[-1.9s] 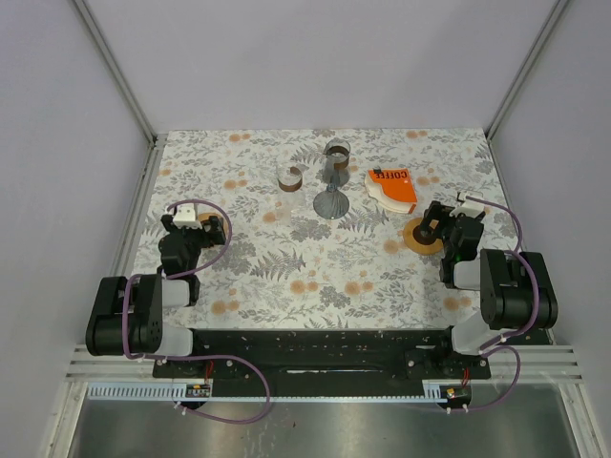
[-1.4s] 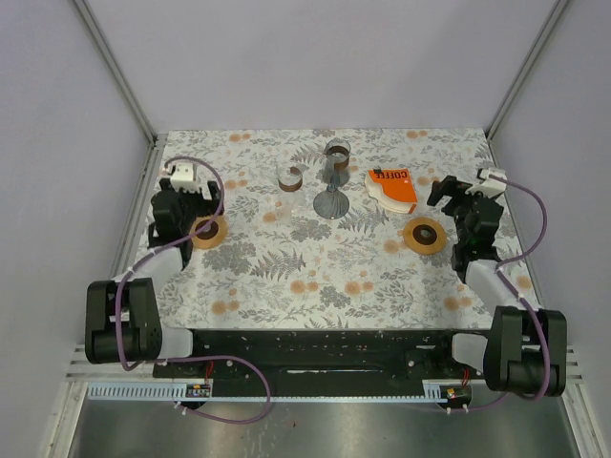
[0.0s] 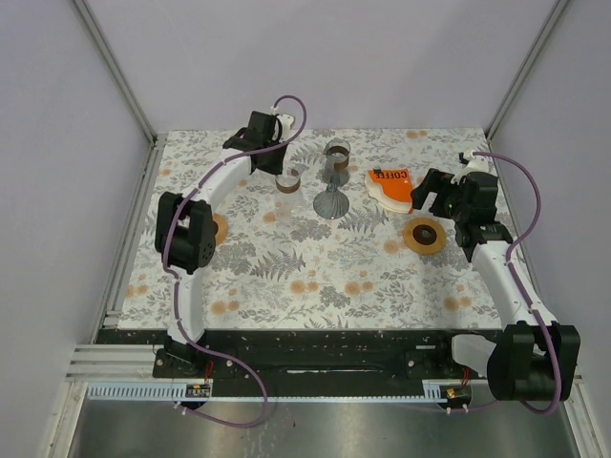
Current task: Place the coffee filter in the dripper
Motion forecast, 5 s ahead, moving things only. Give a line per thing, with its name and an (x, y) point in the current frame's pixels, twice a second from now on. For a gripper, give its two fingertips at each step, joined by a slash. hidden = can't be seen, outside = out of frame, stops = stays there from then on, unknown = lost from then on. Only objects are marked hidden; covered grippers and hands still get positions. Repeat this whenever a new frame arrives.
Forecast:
clear glass carafe with brown collar: (288, 184) (276, 178) (287, 211) (293, 249) (294, 254) (296, 251) stops
wooden dripper holder ring: (207, 230) (207, 230) (207, 230) (207, 230) (207, 230) (207, 230) (207, 230) (207, 230) (209, 226) (211, 222) (212, 210)
robot's left gripper: (278, 169)/(280, 169) (267, 163)/(267, 163) (273, 177)/(273, 177) (290, 240)/(290, 240) (289, 233)/(297, 239) (262, 180)/(285, 195) (188, 196)/(207, 199) (192, 221)/(202, 222) (196, 228)/(206, 229) (201, 227)/(201, 227) (206, 207)/(206, 207)
robot's right gripper: (412, 192)/(441, 199) (412, 192)/(441, 198) (407, 193)/(436, 198) (403, 194)/(432, 198) (402, 193)/(431, 197) (401, 194)/(429, 198) (398, 193)/(426, 196) (397, 193)/(425, 195) (396, 193)/(424, 195) (396, 194)/(424, 196) (356, 188)/(384, 182)

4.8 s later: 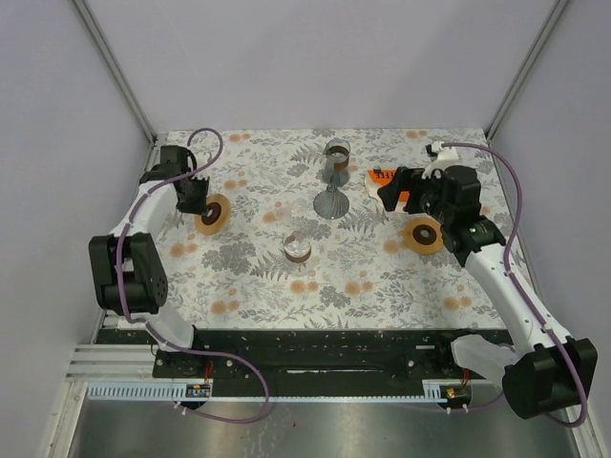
wooden dripper holder ring: (213, 214) (211, 201) (212, 199) (234, 192) (251, 176) (252, 174) (251, 185) (255, 195) (259, 199) (266, 201) (281, 211)
robot's left gripper: (205, 213)/(205, 213) (204, 194)/(204, 194) (205, 196)/(205, 196) (197, 195)/(216, 199) (213, 181)/(238, 182) (237, 181)/(245, 178) (244, 186)/(246, 185) (249, 193)/(252, 192) (247, 196)/(250, 196) (247, 196)/(251, 196) (220, 182)/(244, 181)
robot's right gripper: (379, 191)/(408, 189) (264, 186)/(287, 177) (222, 204)/(237, 199) (239, 200)/(240, 199) (268, 184)/(269, 182) (262, 190)/(263, 188) (262, 213)/(272, 180) (277, 172)/(301, 138) (263, 198)/(281, 177) (258, 194)/(267, 183) (289, 207)/(301, 196)

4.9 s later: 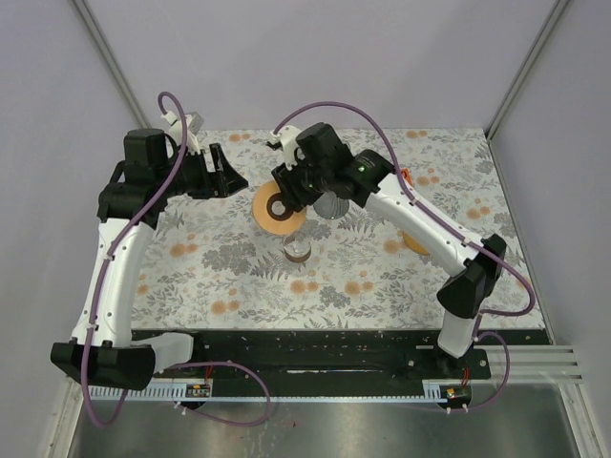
wooden dripper holder ring: (279, 207) (294, 235) stops
ribbed glass dripper cone: (331, 201) (331, 201) (331, 201) (331, 201) (331, 201) (331, 201) (331, 201) (331, 201) (330, 200) (336, 193) (319, 161)
robot's left gripper: (224, 183)/(246, 182) (208, 184)/(233, 182) (208, 185)/(233, 184) (208, 185)/(233, 184) (207, 184)/(233, 184) (207, 184)/(232, 184) (207, 186)/(232, 186) (207, 186)/(232, 186) (207, 186)/(232, 186) (208, 186)/(233, 186) (226, 175)/(249, 180)
robot's right gripper: (285, 202)/(296, 192) (301, 231)/(312, 221) (301, 234)/(310, 224) (297, 235)/(311, 219) (317, 183)/(334, 173) (337, 176)/(350, 173) (332, 183)/(343, 181) (333, 189)/(342, 188) (333, 188)/(333, 188) (339, 189)/(339, 189) (341, 147)/(341, 147)

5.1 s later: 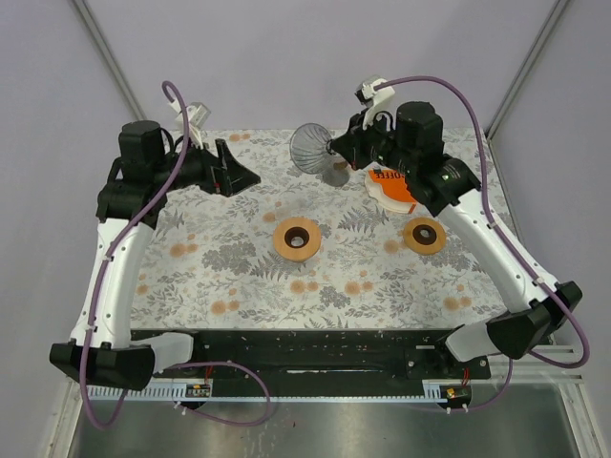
ribbed glass dripper cone: (312, 149) (286, 156) (277, 166) (269, 179) (274, 184) (282, 187) (283, 185) (284, 183) (285, 185) (292, 208) (293, 217)
robot's left gripper: (239, 170)/(260, 176) (269, 163)/(280, 168) (276, 174)/(276, 174) (261, 198)/(262, 199) (265, 211)/(265, 212) (267, 210)/(267, 210) (265, 206)/(265, 207) (267, 208)/(267, 208) (245, 173)/(261, 208) (239, 177)/(267, 199) (259, 209)/(278, 216)
robot's right gripper: (333, 143)/(333, 143) (306, 155)/(306, 155) (305, 167)/(315, 157) (316, 160)/(345, 146) (282, 148)/(307, 137) (279, 174)/(287, 171) (280, 180)/(286, 177) (282, 180)/(282, 180) (294, 182)/(294, 182) (305, 196)/(305, 196) (303, 208)/(303, 208)

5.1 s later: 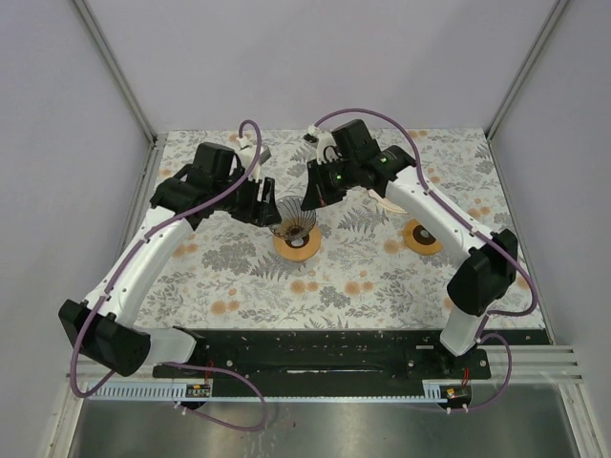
clear glass carafe with brown collar: (297, 249) (297, 249) (297, 249) (297, 249) (296, 249) (296, 250) (287, 248) (266, 242) (246, 237) (236, 235) (236, 235)
wooden dripper holder ring: (297, 239) (297, 239) (297, 239) (297, 239) (296, 239) (295, 240) (286, 238) (264, 232) (242, 226) (232, 223) (232, 223)
ribbed glass dripper cone: (293, 218) (295, 222) (296, 226) (296, 229) (295, 230) (294, 231) (285, 229) (262, 222) (240, 215) (229, 212) (229, 212)
robot's left gripper: (263, 213)/(280, 219) (271, 217)/(285, 221) (278, 225)/(281, 225) (281, 226)/(281, 226) (281, 224)/(281, 225) (280, 223)/(281, 223) (273, 223)/(273, 223) (248, 216)/(248, 216) (218, 211)/(219, 211) (194, 211)/(219, 211) (178, 186)/(209, 188)
robot's right gripper: (304, 207)/(304, 207) (306, 212)/(306, 212) (306, 217)/(306, 217) (308, 220)/(308, 220) (308, 220)/(308, 220) (294, 230)/(303, 226) (299, 214)/(317, 206) (333, 195)/(355, 188) (341, 195)/(364, 189) (344, 180)/(367, 177) (344, 141)/(362, 142)

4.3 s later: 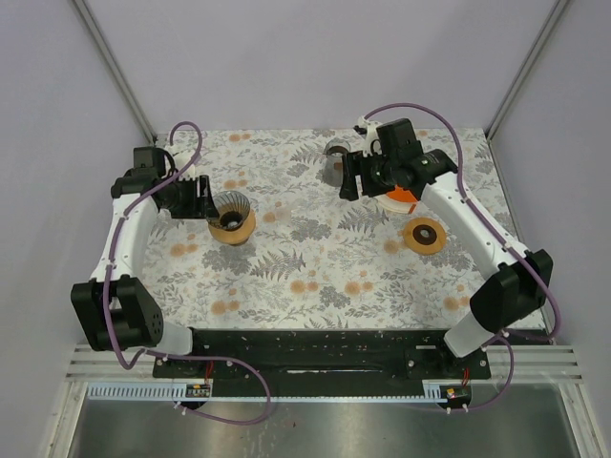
smoky glass carafe with brown collar: (336, 163) (337, 164) (338, 165) (344, 176) (349, 225) (344, 249) stops
robot's left gripper: (201, 215)/(218, 215) (184, 197)/(213, 199) (179, 187)/(209, 190) (180, 188)/(210, 191) (181, 188)/(212, 190) stops
robot's right gripper: (341, 195)/(364, 189) (346, 146)/(365, 147) (345, 150)/(356, 151) (360, 166)/(360, 166) (364, 212)/(364, 212) (359, 236)/(359, 236) (344, 234)/(363, 231) (382, 199)/(402, 200) (384, 203)/(403, 201) (381, 204)/(398, 193) (392, 198)/(404, 186)

